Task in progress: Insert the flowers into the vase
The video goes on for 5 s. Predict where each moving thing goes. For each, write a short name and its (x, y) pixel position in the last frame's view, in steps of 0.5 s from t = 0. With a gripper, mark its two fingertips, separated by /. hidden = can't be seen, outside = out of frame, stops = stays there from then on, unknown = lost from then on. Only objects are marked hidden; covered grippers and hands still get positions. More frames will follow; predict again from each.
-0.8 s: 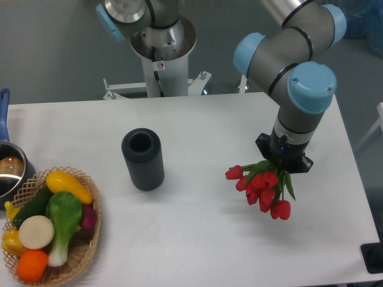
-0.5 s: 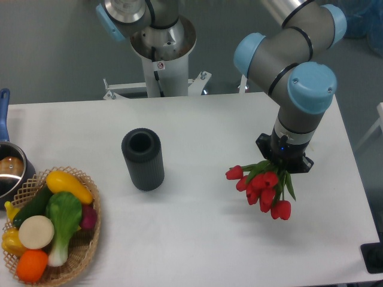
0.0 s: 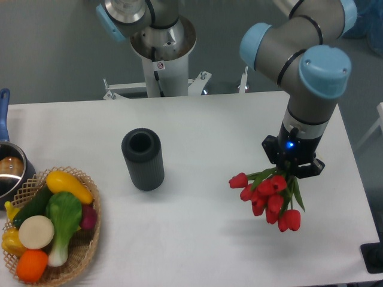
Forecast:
red tulip bouquet: (275, 193) (240, 179) (204, 160) (180, 112) (162, 74) (152, 79) (142, 84) (132, 90) (126, 101) (122, 112) (122, 121)
gripper: (286, 179)/(286, 179) (249, 180)/(249, 180) (221, 150)/(221, 150) (185, 116)/(185, 116) (163, 75)/(163, 74) (152, 80)/(152, 80) (144, 87)/(143, 86) (140, 93)/(139, 92) (134, 105)/(133, 103) (131, 112)/(128, 110) (131, 126)/(129, 123)

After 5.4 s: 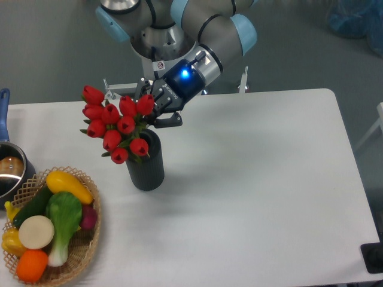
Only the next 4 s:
red tulip bouquet: (122, 129) (121, 134) (122, 137) (125, 134) stops
gripper: (130, 131)/(126, 128) (131, 136)/(127, 132) (136, 141)/(124, 128) (148, 144)/(124, 117) (174, 133)/(146, 110) (212, 120)/(183, 104) (251, 108)/(221, 95) (267, 114)/(238, 99) (271, 116)/(242, 101)

